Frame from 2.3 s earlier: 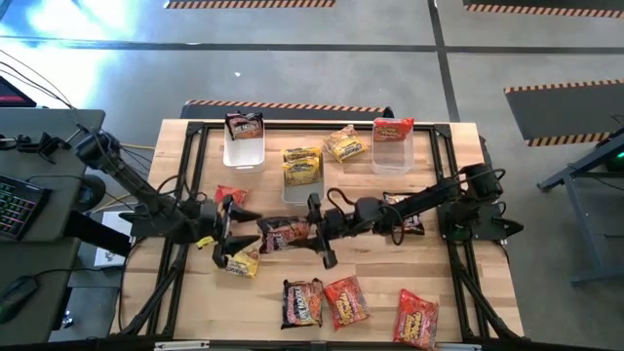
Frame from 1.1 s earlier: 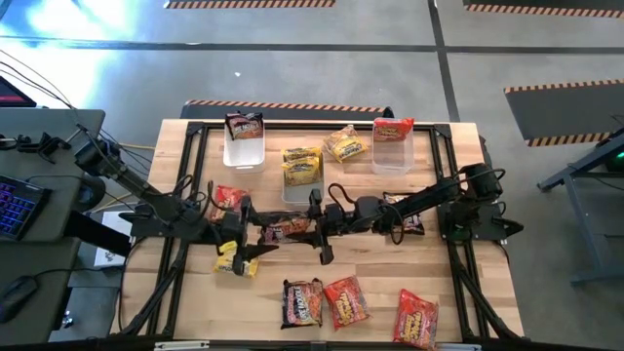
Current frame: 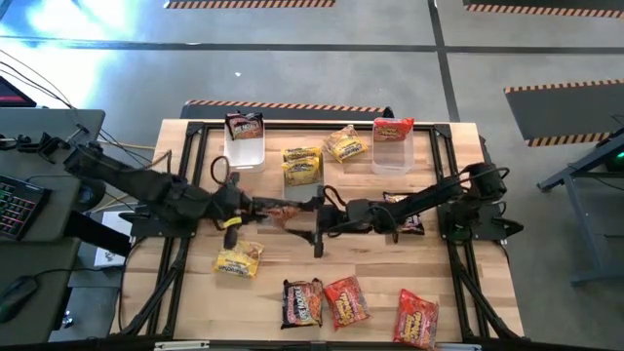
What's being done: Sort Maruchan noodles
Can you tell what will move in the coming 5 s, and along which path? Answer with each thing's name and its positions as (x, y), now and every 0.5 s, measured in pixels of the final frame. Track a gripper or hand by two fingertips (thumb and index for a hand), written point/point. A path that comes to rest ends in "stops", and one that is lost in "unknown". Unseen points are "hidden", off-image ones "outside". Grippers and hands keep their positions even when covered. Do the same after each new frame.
black Fire Noodle packet: (276, 212) (258, 164) (251, 127) (249, 126) (250, 126) (256, 128) (258, 127) (258, 128) (257, 131) stops
hand on the left: outside outside outside outside (190, 316)/(198, 311) (187, 321)/(197, 316) (190, 320)/(201, 314) (195, 318)/(207, 310) (198, 317)/(210, 309) stops
robot's left gripper: (268, 209)/(268, 213) (247, 162)/(247, 164) (241, 133)/(241, 134) (239, 125)/(239, 126) (246, 125)/(246, 126) (254, 120)/(253, 120) (255, 124)/(255, 124) (255, 125)/(255, 126) (256, 126)/(256, 127) (257, 132)/(257, 133) (254, 127)/(254, 133)
robot's right gripper: (286, 228)/(288, 210) (307, 211)/(307, 210) (310, 215)/(310, 214) stops

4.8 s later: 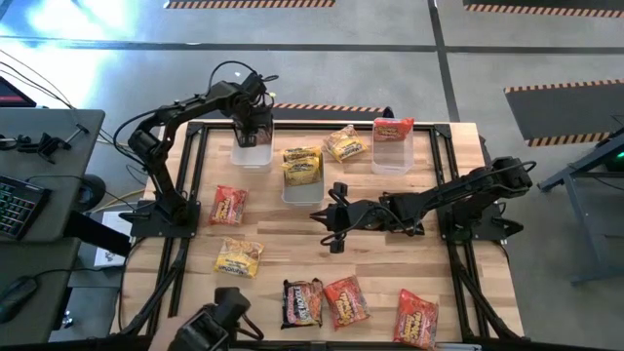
red ramen packet: (346, 302) (346, 302) (346, 302) (346, 302) (346, 302) (347, 303) (343, 292) (338, 277) (338, 267) stops
robot's left gripper: (255, 129)/(255, 132) (256, 123)/(256, 131) (259, 131)/(259, 133) (265, 164)/(265, 165) (271, 198)/(271, 198) (273, 211)/(273, 211) (276, 214)/(276, 215) (277, 215)/(277, 216) (281, 228)/(281, 231) (294, 238)/(294, 245) (293, 241)/(293, 248)
robot's right gripper: (310, 216)/(310, 216) (310, 216)/(310, 216) (315, 227)/(315, 227) (336, 262)/(335, 260) (338, 291)/(337, 278) (335, 292)/(334, 283) (332, 288)/(332, 287) (332, 261)/(332, 261) (336, 259)/(337, 257) (326, 257)/(328, 244) (324, 257)/(325, 252)

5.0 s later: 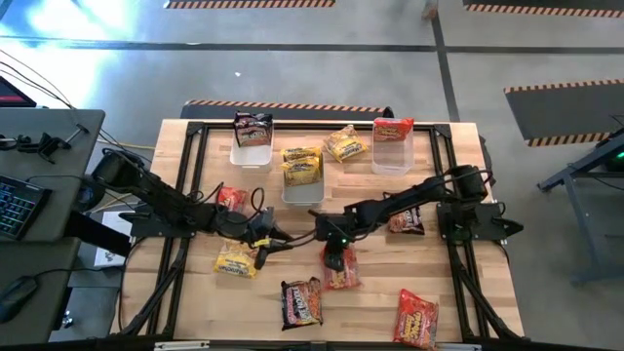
red ramen packet: (339, 267) (335, 264) (332, 260) (331, 259) (330, 262) (330, 263) (333, 265) (335, 264) (322, 276) (318, 279) (316, 280)
black Fire Noodle packet: (301, 303) (301, 304) (300, 304) (300, 304) (300, 304) (300, 304) (300, 304) (300, 304) (298, 306) (293, 307) (288, 309)
robot's left gripper: (293, 241)/(293, 248) (293, 242)/(292, 248) (298, 247)/(299, 257) (310, 241)/(312, 254) (313, 239)/(313, 252) (311, 255)/(311, 256) (314, 256)/(314, 256) (317, 255)/(317, 255) (320, 254)/(320, 254) (321, 252)/(321, 252) (318, 258)/(318, 258)
robot's right gripper: (324, 257)/(325, 252) (318, 246)/(318, 246) (315, 242)/(315, 242) (317, 249)/(317, 249) (323, 255)/(323, 254) (329, 274)/(330, 259) (335, 268)/(336, 252) (329, 254)/(324, 241) (334, 266)/(327, 257) (323, 269)/(320, 260) (319, 272)/(315, 262)

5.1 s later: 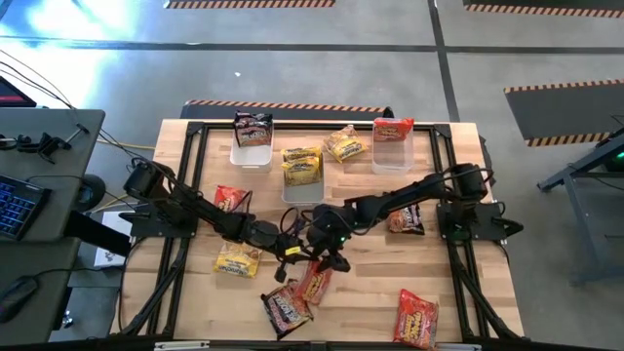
red ramen packet: (316, 280) (317, 267) (317, 255) (319, 236) (321, 211) stops
robot's left gripper: (318, 259)/(318, 259) (319, 258)/(319, 258) (304, 243)/(302, 249) (288, 225)/(287, 232) (293, 211)/(293, 228) (302, 206)/(302, 225) (305, 209)/(305, 220) (305, 213)/(305, 220) stops
robot's right gripper: (317, 273)/(312, 262) (317, 284)/(312, 277) (316, 278)/(313, 272) (328, 228)/(327, 221) (330, 211)/(331, 203) (326, 211)/(327, 203) (327, 211)/(328, 202) (336, 210)/(339, 190) (321, 221)/(322, 197) (317, 227)/(316, 205) (318, 223)/(318, 208)

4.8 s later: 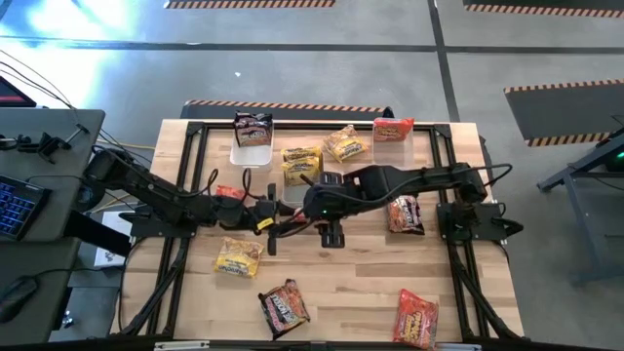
red ramen packet: (318, 213) (319, 213) hidden hidden (394, 137) (394, 133) (393, 133) stops
hand on the right: outside outside outside outside outside (458, 343)/(451, 331) (455, 335)/(447, 322) (449, 329)/(443, 315) (440, 327)/(439, 313) (438, 333)/(445, 323) (452, 349)/(460, 342)
robot's left gripper: (306, 215)/(306, 221) (306, 212)/(307, 221) (303, 213)/(304, 225) (302, 219)/(302, 229) (303, 213)/(304, 219) (294, 204)/(295, 207) stops
robot's right gripper: (317, 225)/(317, 206) (317, 219)/(317, 210) (341, 202)/(340, 195) (376, 160)/(376, 154) (392, 137)/(393, 132) (394, 134)/(394, 129) (390, 134)/(391, 130) (392, 138)/(393, 131) (389, 139)/(391, 127) (389, 134)/(391, 122) (395, 137)/(398, 132)

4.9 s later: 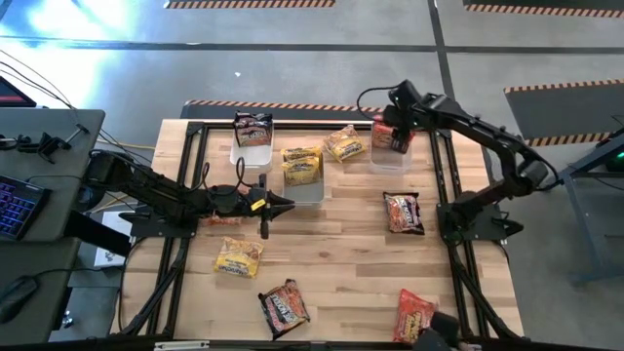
yellow ramen packet: (239, 257) (239, 257) (239, 257) (239, 257) (239, 257) (239, 257) (239, 257) (239, 257) (239, 257) (268, 249) (300, 234)
robot's left gripper: (294, 204)/(295, 206) (294, 204)/(295, 206) (294, 204)/(295, 206) (294, 204)/(295, 207) (294, 206)/(294, 209) (284, 238)/(284, 241) (249, 271)/(248, 277) (252, 267)/(249, 278) (255, 266)/(255, 267) (280, 254)/(280, 254) (303, 220)/(303, 220)
robot's right gripper: (395, 132)/(398, 124) (399, 147)/(400, 146) (401, 143)/(401, 143) (394, 131)/(394, 131) (383, 139)/(383, 139) (378, 163)/(378, 163) (376, 174)/(376, 174) (375, 175)/(375, 175) (371, 186)/(371, 185) (362, 194)/(366, 185) (334, 213)/(341, 198)

